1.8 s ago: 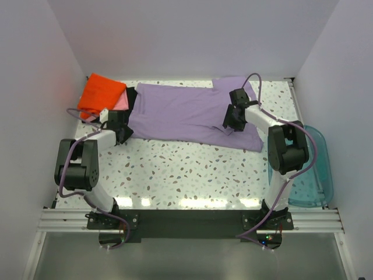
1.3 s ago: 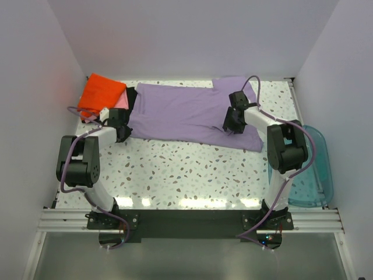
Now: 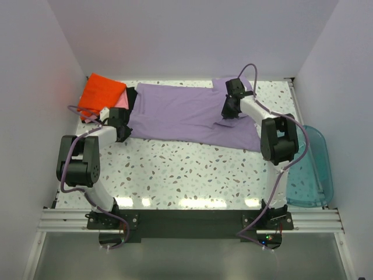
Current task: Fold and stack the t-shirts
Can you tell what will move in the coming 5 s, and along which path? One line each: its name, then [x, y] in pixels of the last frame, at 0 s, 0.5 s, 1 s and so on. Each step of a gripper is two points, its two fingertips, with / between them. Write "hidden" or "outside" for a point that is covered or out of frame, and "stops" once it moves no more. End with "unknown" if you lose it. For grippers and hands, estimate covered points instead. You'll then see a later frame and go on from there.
purple t-shirt: [196, 114] [196, 114] [196, 114] [196, 114] [196, 114] [196, 114] [196, 114] [196, 114] [196, 114] [194, 119] [194, 133]
robot's left gripper: [127, 135]/[127, 135] [127, 135]/[127, 135] [127, 135]/[127, 135] [127, 135]/[127, 135] [127, 135]/[127, 135] [127, 135]/[127, 135] [126, 135]/[126, 135] [126, 136]/[126, 136] [125, 135]/[125, 135] [119, 138]/[119, 138] [111, 159]/[111, 159]
robot's right gripper: [225, 117]/[225, 117] [221, 114]/[222, 115] [219, 113]/[229, 115] [223, 117]/[226, 117] [220, 110]/[220, 110] [211, 107]/[223, 108] [238, 128]/[252, 133] [243, 145]/[256, 152] [250, 146]/[250, 146] [253, 139]/[253, 139] [258, 156]/[258, 156]

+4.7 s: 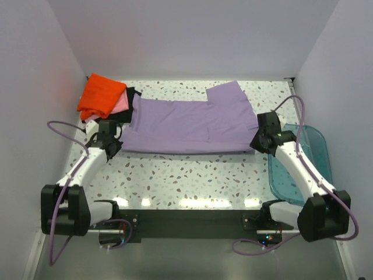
purple t-shirt: [194, 124] [195, 142] [193, 148] [192, 152] stops
robot's left gripper: [115, 148]/[115, 148] [109, 164]/[109, 164] [105, 153]/[113, 144] [128, 113]/[136, 110] [135, 107]/[140, 106] [133, 111]/[138, 110] [131, 113]/[137, 113] [134, 114]/[134, 114] [134, 108]/[134, 108] stops
robot's right gripper: [255, 147]/[255, 147] [258, 165]/[259, 165] [247, 152]/[263, 159] [234, 107]/[249, 111] [233, 105]/[246, 108] [232, 104]/[245, 107] [231, 105]/[244, 108] [234, 106]/[245, 109] [236, 107]/[247, 109] [238, 110]/[248, 112] [243, 110]/[243, 110]

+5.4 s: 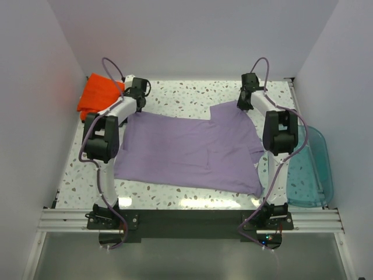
purple t-shirt: [191, 150] [190, 147] [190, 150] [189, 158] stops
robot's left gripper: [131, 107]/[131, 107] [131, 105]/[131, 105] [127, 114]/[127, 114] [123, 130]/[123, 130] [120, 147]/[121, 147] [121, 140]/[125, 137] [145, 139]/[149, 138] [149, 141]/[152, 140] stops
robot's right gripper: [243, 108]/[243, 108] [248, 100]/[248, 100] [253, 113]/[253, 113] [253, 134]/[253, 134] [249, 147]/[251, 148] [244, 139]/[255, 144] [230, 135]/[241, 138] [222, 137]/[233, 139] [221, 137]/[229, 138] [224, 137]/[224, 137] [227, 137]/[227, 137]

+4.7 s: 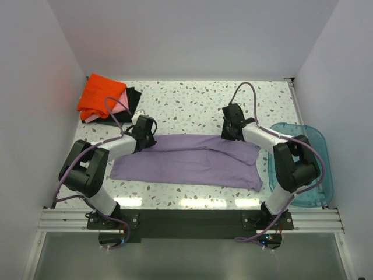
purple t-shirt: [188, 160] [188, 160] [188, 160] [188, 160] [188, 161] [188, 161] [187, 161] [187, 161] [186, 159] [186, 154] [186, 150]
robot's left gripper: [149, 142]/[152, 141] [148, 143]/[151, 143] [147, 144]/[150, 143] [148, 144]/[151, 143] [146, 142]/[150, 140] [127, 144]/[130, 143] [121, 142]/[127, 138] [134, 142]/[139, 140] [146, 157]/[148, 156] [165, 173]/[171, 172] [161, 160]/[164, 159]
robot's right gripper: [225, 137]/[225, 137] [225, 148]/[225, 148] [220, 164]/[220, 164] [211, 167]/[211, 167] [207, 165]/[219, 165] [220, 160]/[232, 162] [222, 164]/[234, 166] [222, 157]/[238, 161] [221, 144]/[236, 149] [204, 114]/[221, 113] [211, 119]/[229, 120]

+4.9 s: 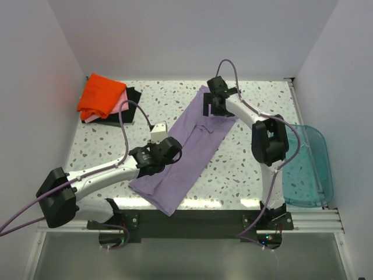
purple t-shirt: [186, 150] [188, 149] [204, 141] [206, 140] [206, 140] [206, 140] [206, 140] [206, 140] [206, 140] [206, 141] [206, 143]
robot's left gripper: [163, 154]/[168, 154] [155, 176]/[156, 176] [180, 169]/[181, 169] [170, 174]/[174, 174] [163, 180]/[166, 180] [162, 181]/[165, 181] [161, 182]/[165, 182] [155, 181]/[162, 181] [158, 181]/[163, 181] [164, 181]/[164, 181] [167, 187]/[167, 187]
robot's right gripper: [209, 115]/[227, 115] [216, 119]/[226, 121] [221, 102]/[235, 105] [226, 106]/[243, 110] [209, 164]/[224, 164] [202, 196]/[216, 194] [206, 197]/[221, 196] [202, 197]/[214, 198] [198, 200]/[207, 203] [201, 200]/[209, 204] [213, 203]/[218, 204]

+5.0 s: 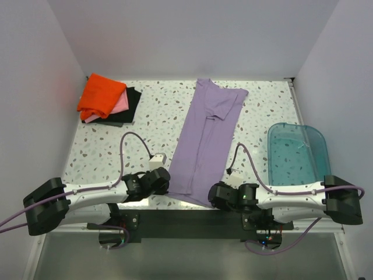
purple t-shirt: [206, 143] [207, 145] [207, 147] [208, 144] [209, 133] [210, 127] stops
robot's left gripper: [167, 187]/[167, 187] [171, 192]/[171, 192] [171, 195]/[171, 195] [178, 179]/[178, 179] [184, 144]/[184, 144] [189, 126]/[189, 126] [182, 119]/[191, 118] [187, 127]/[187, 127] [193, 131]/[193, 131] [192, 120]/[193, 120] [186, 117]/[188, 117]
robot's right gripper: [213, 203]/[217, 204] [216, 204]/[224, 206] [215, 207]/[215, 207] [223, 192]/[223, 192] [225, 152]/[225, 152] [231, 134]/[231, 134] [226, 127]/[236, 130] [226, 129]/[236, 132] [223, 135]/[228, 136] [222, 127]/[227, 128] [227, 125]/[235, 127]

